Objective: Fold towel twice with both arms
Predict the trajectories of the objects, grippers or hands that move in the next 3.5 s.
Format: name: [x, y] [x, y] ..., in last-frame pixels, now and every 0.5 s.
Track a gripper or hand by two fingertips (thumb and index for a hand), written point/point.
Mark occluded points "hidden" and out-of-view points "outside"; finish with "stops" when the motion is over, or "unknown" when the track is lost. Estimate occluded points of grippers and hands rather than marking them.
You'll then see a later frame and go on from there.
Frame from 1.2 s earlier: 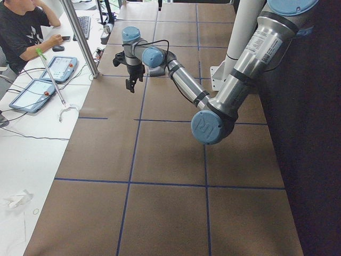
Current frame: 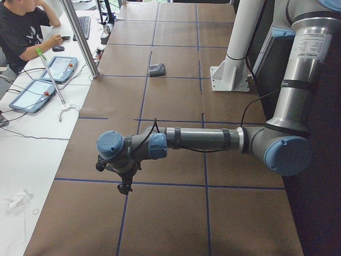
human hand on the left: [60, 36]/[62, 38] [59, 35]/[61, 38] [58, 35]/[60, 37] [52, 35]/[54, 37] [38, 38]/[39, 40] [40, 46]/[42, 51] stops
robot's left gripper: [132, 190]/[141, 171] [137, 199]/[144, 179] [123, 184]/[130, 166] [130, 190]/[136, 172] [136, 191]/[142, 173] stops

